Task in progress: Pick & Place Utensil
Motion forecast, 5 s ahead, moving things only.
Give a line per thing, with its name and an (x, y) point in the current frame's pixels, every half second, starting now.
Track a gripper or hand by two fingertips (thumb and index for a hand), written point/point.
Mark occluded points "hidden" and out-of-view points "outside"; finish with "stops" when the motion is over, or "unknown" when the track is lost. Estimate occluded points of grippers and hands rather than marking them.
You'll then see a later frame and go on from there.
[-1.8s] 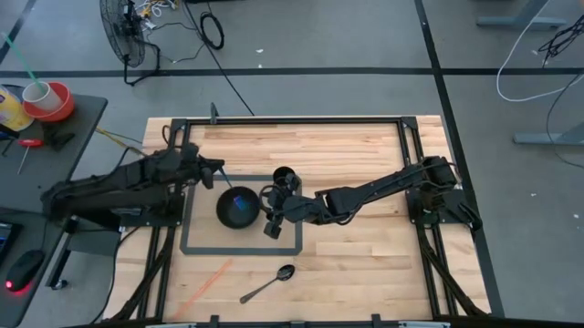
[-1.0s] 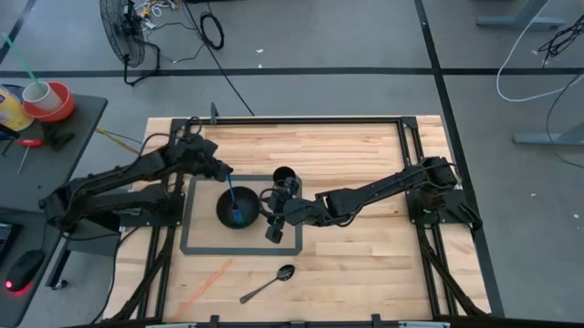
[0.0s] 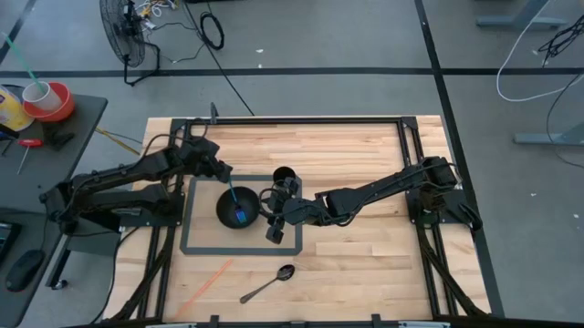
metal spoon: (270, 282) (270, 282) (270, 282) (270, 282) (270, 282) (268, 280) (258, 252) (245, 208) (240, 186) (238, 178) (238, 177)
robot's left gripper: (232, 168)/(233, 168) (232, 168)/(233, 169) (223, 153)/(230, 160) (219, 153)/(225, 160) (222, 161)/(227, 169) (229, 168)/(233, 177) (223, 163)/(228, 173) (207, 156)/(211, 163) (214, 161)/(217, 164) (220, 162)/(224, 165) (222, 163)/(223, 163)
robot's right gripper: (257, 211)/(261, 201) (257, 221)/(259, 210) (258, 252)/(256, 241) (266, 288)/(261, 278) (273, 282)/(269, 275) (273, 282)/(272, 280) (265, 269)/(264, 268) (252, 208)/(252, 207) (246, 187)/(246, 186) (244, 181)/(244, 181) (245, 180)/(246, 179)

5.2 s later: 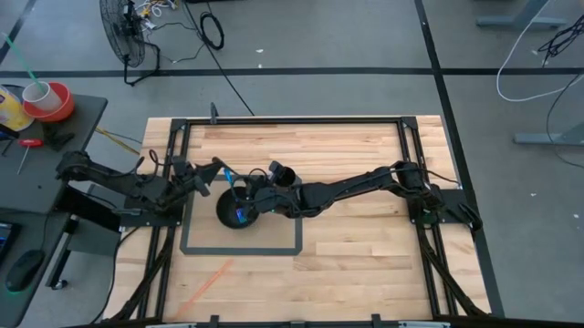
metal spoon: (238, 177) (238, 178) (237, 179) (228, 188) (229, 196) (230, 198) (230, 199) stops
robot's left gripper: (222, 162)/(223, 163) (220, 159)/(222, 161) (222, 160)/(222, 160) (211, 156)/(211, 156) (219, 173)/(219, 173) (220, 176)/(220, 176) (219, 177)/(221, 178) (217, 177)/(222, 180) (215, 179)/(221, 184) (205, 180)/(211, 186) (222, 223)/(224, 230)
robot's right gripper: (245, 180)/(246, 179) (244, 182)/(244, 181) (243, 183)/(244, 181) (239, 198)/(245, 186) (239, 200)/(244, 187) (240, 201)/(245, 188) (240, 202)/(245, 190) (240, 202)/(245, 190) (241, 202)/(246, 190) (241, 202)/(246, 190) (245, 202)/(250, 190)

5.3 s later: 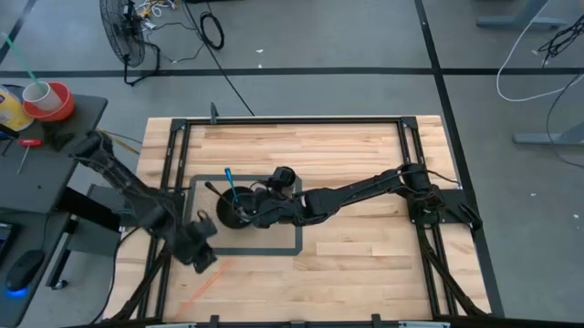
orange straw: (203, 289) (203, 289) (203, 289) (202, 286) (204, 278) (228, 236) (262, 189) (280, 169) (288, 166) (290, 169) (295, 169)
robot's left gripper: (213, 254)/(216, 261) (220, 263)/(224, 271) (223, 262)/(227, 270) (222, 264)/(223, 267) (234, 257)/(234, 260) (239, 216)/(240, 217) (269, 168)/(269, 169) (281, 138)/(281, 138) (293, 149)/(293, 149) (296, 152)/(296, 153) (288, 154)/(292, 160)
robot's right gripper: (253, 192)/(258, 180) (254, 192)/(259, 181) (253, 197)/(258, 185) (254, 201)/(258, 189) (274, 213)/(277, 200) (286, 223)/(290, 211) (292, 231)/(294, 219) (296, 239)/(299, 227) (297, 243)/(299, 231) (298, 243)/(299, 231) (302, 241)/(304, 229)

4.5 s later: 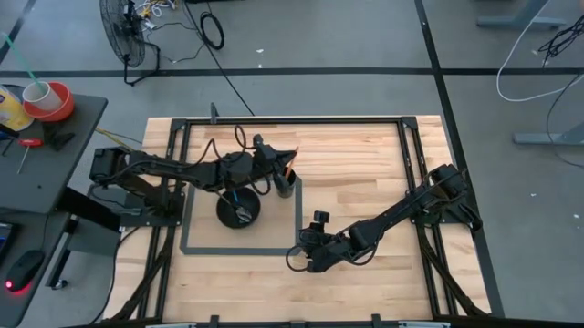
robot's left gripper: (296, 152)/(296, 153) (290, 154)/(294, 160) (237, 153)/(240, 160) (230, 159)/(233, 165) (238, 166)/(240, 173) (242, 164)/(244, 171) (238, 172)/(240, 179) (219, 169)/(221, 176) (221, 177)/(221, 184) (227, 191)/(226, 198) (227, 190)/(226, 197)
robot's right gripper: (298, 244)/(299, 231) (301, 243)/(303, 231) (309, 224)/(312, 211) (342, 200)/(340, 190) (367, 179)/(367, 178) (376, 179)/(376, 179) (371, 183)/(371, 183) (366, 185)/(366, 185) stops

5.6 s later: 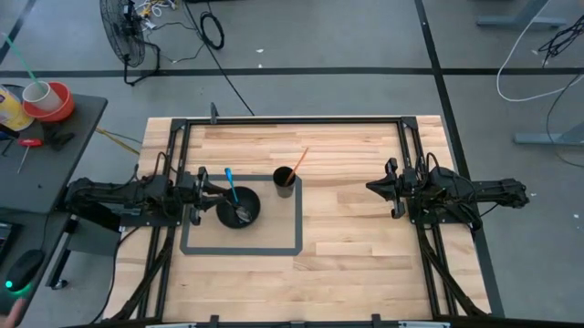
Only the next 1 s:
human hand: (21, 299)/(0, 293) (36, 281)/(14, 263) (37, 278)/(20, 260)

